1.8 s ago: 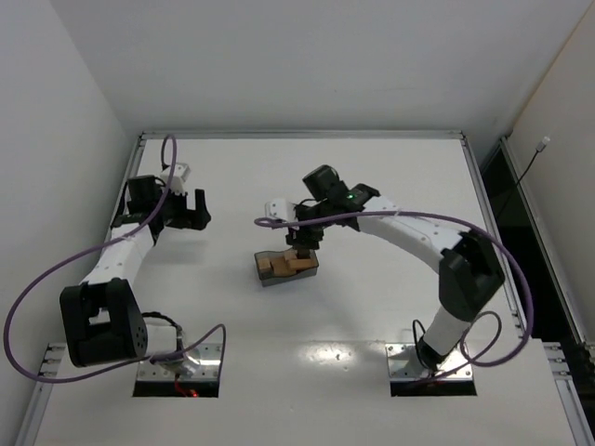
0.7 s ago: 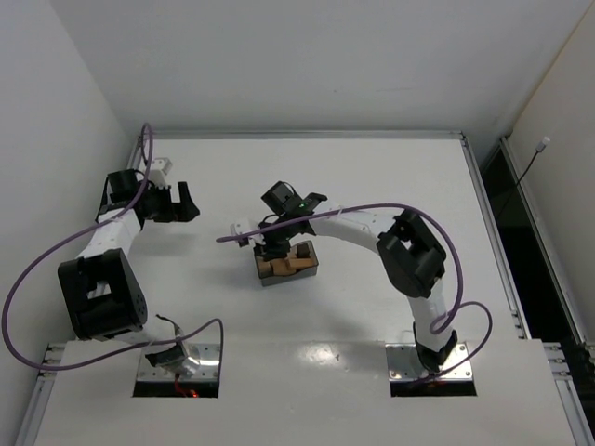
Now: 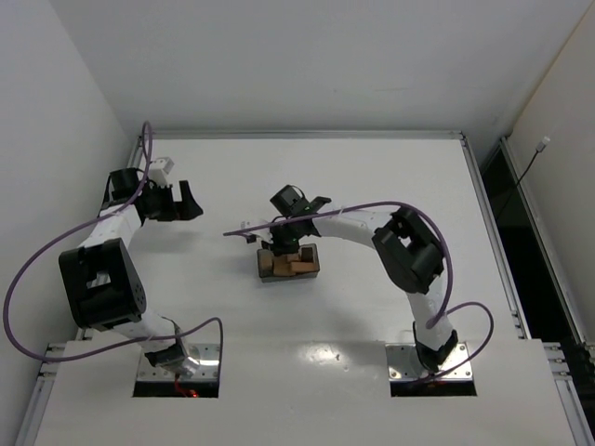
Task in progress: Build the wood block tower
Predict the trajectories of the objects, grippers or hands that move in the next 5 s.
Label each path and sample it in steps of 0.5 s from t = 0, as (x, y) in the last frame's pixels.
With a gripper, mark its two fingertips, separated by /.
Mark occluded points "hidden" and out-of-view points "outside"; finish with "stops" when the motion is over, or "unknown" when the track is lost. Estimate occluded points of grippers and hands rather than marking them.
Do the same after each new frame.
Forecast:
smoky transparent plastic bin: (288, 262) (297, 243) (301, 232) (301, 232) (301, 232) (301, 232) (304, 234) (306, 236) hidden (317, 211) (313, 206)
long light wood plank: (302, 267) (310, 250) (313, 241) (313, 241) (313, 241) (313, 241) (315, 244) (316, 246) hidden (329, 219) (321, 219)
long light wood plank: (284, 272) hidden hidden hidden hidden hidden hidden hidden hidden hidden (313, 202)
thick light wood block: (281, 265) (290, 242) (294, 230) (294, 230) (294, 230) (294, 230) (296, 233) (297, 236) hidden hidden hidden
light wood cube: (266, 263) (275, 237) (280, 224) (280, 224) (280, 224) (280, 224) (283, 227) (285, 230) hidden hidden hidden
light wood cube: (294, 256) hidden hidden hidden hidden hidden hidden (311, 235) hidden hidden hidden
dark wood cube: (307, 254) hidden hidden hidden hidden hidden hidden (326, 239) hidden hidden (326, 203)
robot's right gripper: (275, 254)/(275, 254) (295, 214)/(295, 214) (299, 208)/(299, 208) (299, 208)/(299, 208) (299, 208)/(299, 208) (299, 208)/(299, 208) (298, 212)/(298, 212) (304, 219)/(304, 219) (312, 193)/(312, 193) (307, 201)/(307, 201) (302, 194)/(302, 194)

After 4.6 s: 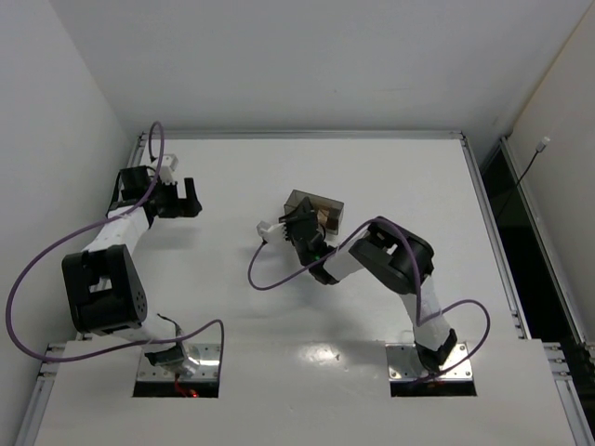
smoky transparent plastic bin: (314, 212) (312, 204) (311, 195) (306, 187) (317, 188) (356, 164) (406, 166) (435, 180) stops
long light wood plank: (324, 219) (320, 218) hidden hidden hidden (312, 240) stops
long light wood plank: hidden (313, 202) (312, 196) hidden hidden (288, 214) stops
dark wood cube: hidden (326, 203) (324, 199) hidden hidden (346, 249) stops
robot's left gripper: (175, 206)/(202, 207) (175, 206)/(202, 206) (175, 205)/(202, 206) (175, 205)/(202, 206) (175, 205)/(202, 206) (180, 205)/(206, 205) (184, 200)/(209, 200) (186, 201)/(211, 201) (187, 200)/(211, 200) (188, 203)/(212, 202) (208, 199)/(233, 206)
robot's right gripper: (305, 199)/(305, 199) (301, 192)/(301, 192) (299, 184)/(299, 184) (295, 178)/(295, 178) (309, 176)/(309, 176) (363, 138)/(363, 138) (418, 158)/(418, 158) (445, 174)/(445, 174) (442, 172)/(455, 171) (402, 156)/(419, 149) (321, 218)/(327, 206)

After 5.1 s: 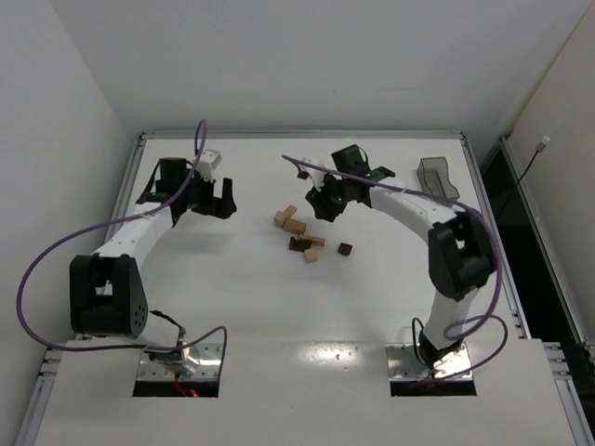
long light wood plank: (312, 240) (312, 240) (312, 240) (312, 245) (310, 254) (310, 255) (310, 256) (310, 256) (310, 256) (309, 255) (298, 223)
long light wood plank: (288, 214) (288, 214) (288, 214) (291, 228) (284, 255) (280, 261) stops
thick light wood block: (295, 226) (295, 226) (295, 226) (294, 237) (282, 264) (277, 271) stops
light wood cube: (281, 218) (281, 218) (281, 218) (280, 229) (268, 252) (258, 264) stops
light wood cube: (311, 256) (311, 256) (311, 256) (313, 262) (318, 271) stops
dark wood arch block: (299, 244) (299, 244) (299, 244) (300, 255) (303, 269) stops
robot's left gripper: (211, 200)/(237, 208) (240, 193)/(265, 205) (283, 197)/(284, 198) (300, 220)/(300, 220) (294, 256)/(294, 256) (285, 247)/(295, 254) (233, 182)/(257, 187) (225, 188)/(247, 187) stops
robot's right gripper: (317, 215)/(322, 206) (319, 185)/(320, 185) (350, 184)/(352, 183) (333, 209)/(333, 209) (322, 237)/(322, 237) (319, 241)/(322, 240) (316, 233)/(317, 226) (322, 257)/(316, 241) (311, 260)/(307, 251) (311, 254)/(310, 253) (297, 227)/(297, 226)

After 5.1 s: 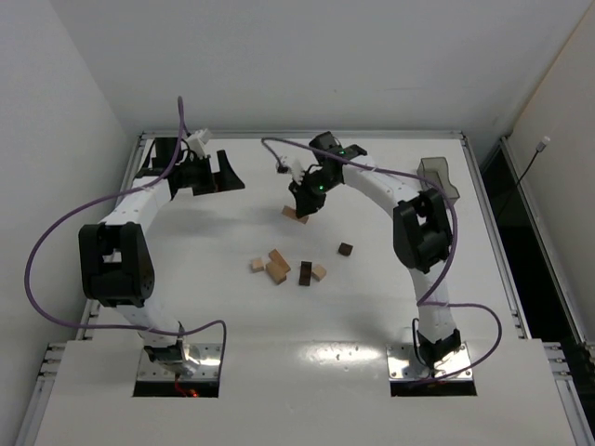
long light wood plank: (295, 215) (284, 215) (289, 206) (292, 202) (292, 203) hidden (292, 203) stops
long light wood plank: (280, 261) (280, 261) (280, 261) (280, 261) (280, 261) (280, 261) (280, 261) (280, 261) (281, 261) hidden (311, 210)
robot's left gripper: (223, 188)/(244, 185) (204, 186)/(226, 179) (206, 190)/(226, 182) (205, 189)/(224, 180) (201, 191)/(222, 182) (189, 186)/(214, 180) (188, 187)/(213, 181) (188, 186)/(213, 180) (188, 187)/(213, 181) (174, 189)/(202, 180) (172, 190)/(200, 180)
robot's right gripper: (297, 216)/(297, 215) (286, 215)/(287, 216) (293, 197)/(294, 197) (295, 204)/(301, 208) (304, 183)/(309, 181) (281, 252)/(288, 245) (278, 257)/(286, 250) (276, 267)/(283, 260) (280, 270)/(284, 266) (286, 212)/(290, 210) (310, 212)/(315, 211)

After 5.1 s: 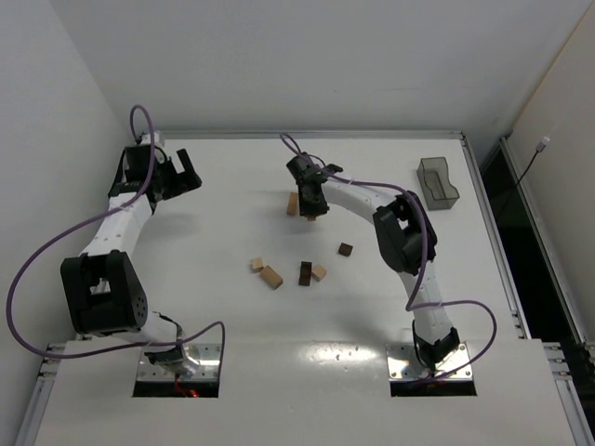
robot's left gripper: (173, 190)/(201, 180) (179, 192)/(206, 183) (202, 193)/(229, 187) (229, 200)/(257, 199) (272, 194)/(299, 197) (286, 202)/(313, 206) (294, 200)/(321, 204) (289, 198)/(317, 203) (290, 189)/(318, 195) (284, 189)/(312, 193) (286, 197)/(313, 200)
robot's right gripper: (308, 214)/(313, 214) (307, 208)/(312, 208) (305, 210)/(311, 210) (307, 210)/(327, 209) (355, 163)/(378, 162) (361, 175)/(382, 174) (366, 176)/(387, 175) (363, 182)/(384, 182) (361, 183)/(382, 182) (360, 185)/(381, 185) (360, 187)/(380, 187)

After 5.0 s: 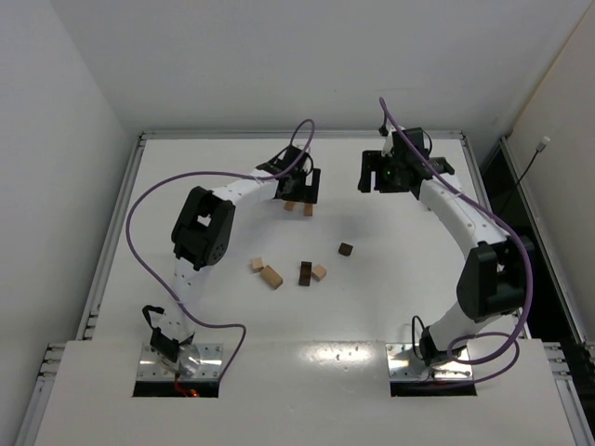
long light wood plank: (292, 200) (294, 200) (296, 200) (300, 206) (303, 226) (295, 238) (300, 235) stops
long light wood plank: (309, 204) (309, 204) (308, 204) (308, 210) (310, 230) (303, 240) (308, 238) stops
robot's left gripper: (286, 196)/(313, 200) (293, 199)/(320, 203) (288, 199)/(315, 202) (301, 203)/(311, 205) (304, 232)/(316, 233) (293, 240)/(305, 239) (300, 237)/(312, 236) (290, 239)/(319, 239) (251, 167)/(281, 162) (261, 204)/(265, 204) (286, 213)/(286, 213)
robot's right gripper: (360, 187)/(380, 187) (360, 187)/(380, 187) (360, 187)/(380, 187) (359, 187)/(379, 187) (360, 198)/(379, 198) (360, 198)/(380, 199) (360, 199)/(380, 199) (359, 200)/(378, 197) (344, 207)/(355, 184) (333, 217)/(336, 209) (344, 213)/(348, 209)

